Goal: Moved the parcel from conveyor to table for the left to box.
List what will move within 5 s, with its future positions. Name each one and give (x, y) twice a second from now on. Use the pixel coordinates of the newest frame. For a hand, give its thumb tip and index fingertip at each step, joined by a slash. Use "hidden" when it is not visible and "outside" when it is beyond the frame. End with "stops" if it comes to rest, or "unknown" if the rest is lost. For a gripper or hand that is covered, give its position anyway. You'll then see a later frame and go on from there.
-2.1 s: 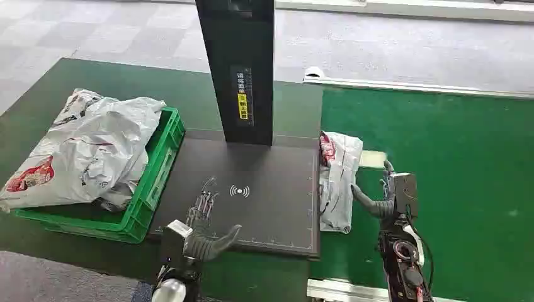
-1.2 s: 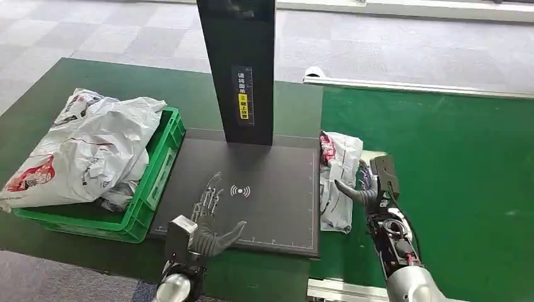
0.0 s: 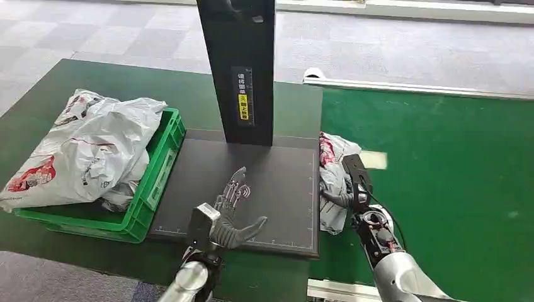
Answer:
grey mailer bag with red print: (338, 182) (340, 183) (341, 185) (347, 178) (373, 147) (381, 137) (358, 140) (292, 161) (252, 176) (242, 181) (237, 184)
left robot hand: (265, 218)/(244, 168) (265, 218)/(243, 169) (265, 218)/(241, 169) (258, 220)/(235, 172) (248, 225)/(222, 175) (244, 223)/(216, 173) (234, 215)/(204, 169) (205, 190)/(167, 150) (186, 176)/(143, 138) (182, 174)/(137, 137) (179, 173)/(134, 137)
right robot hand: (320, 191)/(343, 173) (329, 195)/(343, 178) (329, 197)/(344, 181) (338, 189)/(356, 177) (375, 167)/(396, 161) (384, 164)/(407, 157) (364, 165)/(386, 156) (297, 181)/(316, 168) (258, 192)/(274, 176) (251, 194)/(266, 178) (246, 195)/(259, 174)

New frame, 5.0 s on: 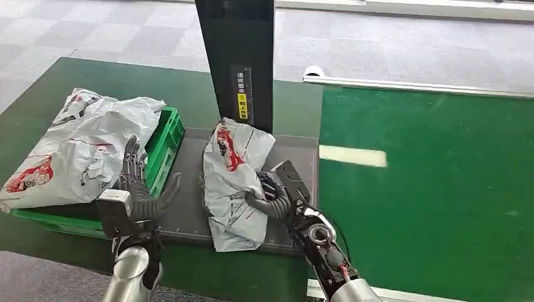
grey mailer bag with red print: (237, 184) (230, 191) (230, 191) (230, 191) (230, 191) (232, 192) (234, 193) (223, 200) (221, 210) stops
left robot hand: (179, 173)/(134, 137) (168, 192)/(120, 154) (169, 201)/(123, 161) (221, 197)/(190, 148) (258, 204)/(256, 151) (269, 211)/(270, 168) (258, 219)/(269, 192) (226, 162)/(222, 157) (121, 126)/(135, 122) (163, 158)/(164, 135) (225, 197)/(211, 157)
right robot hand: (246, 195)/(259, 174) (328, 200)/(354, 150) (397, 197)/(451, 157) (420, 194)/(492, 162) (412, 189)/(481, 159) (413, 189)/(481, 159) (414, 189)/(482, 159) (417, 192)/(486, 164) (419, 204)/(487, 178) (416, 200)/(481, 174) (411, 193)/(474, 166)

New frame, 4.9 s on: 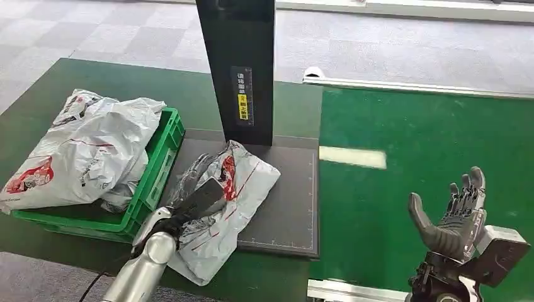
grey mailer bag with red print: (220, 212) (220, 212) (216, 206) (210, 209) (186, 180) (124, 142) (65, 103) (50, 113) (85, 138) (100, 148) (100, 144)
large white mailer bag with QR code: (88, 154) (88, 154) (88, 154) (88, 154) (88, 154) (88, 154) (88, 154) (96, 157) (120, 166) (131, 169) (131, 170)
left robot hand: (225, 196)/(210, 155) (224, 203)/(214, 162) (219, 187)/(214, 169) (209, 181)/(202, 170) (170, 163)/(157, 150) (102, 142)/(79, 128) (43, 93)/(17, 83) (32, 96)/(12, 90) (76, 126)/(55, 124) (95, 135)/(72, 134) (95, 127)/(65, 125)
right robot hand: (412, 194)/(476, 167) (406, 189)/(466, 164) (405, 188)/(465, 162) (403, 186)/(462, 161) (402, 188)/(461, 164) (398, 193)/(454, 169) (397, 194)/(452, 170) (396, 195)/(450, 171) (393, 195)/(445, 170) stops

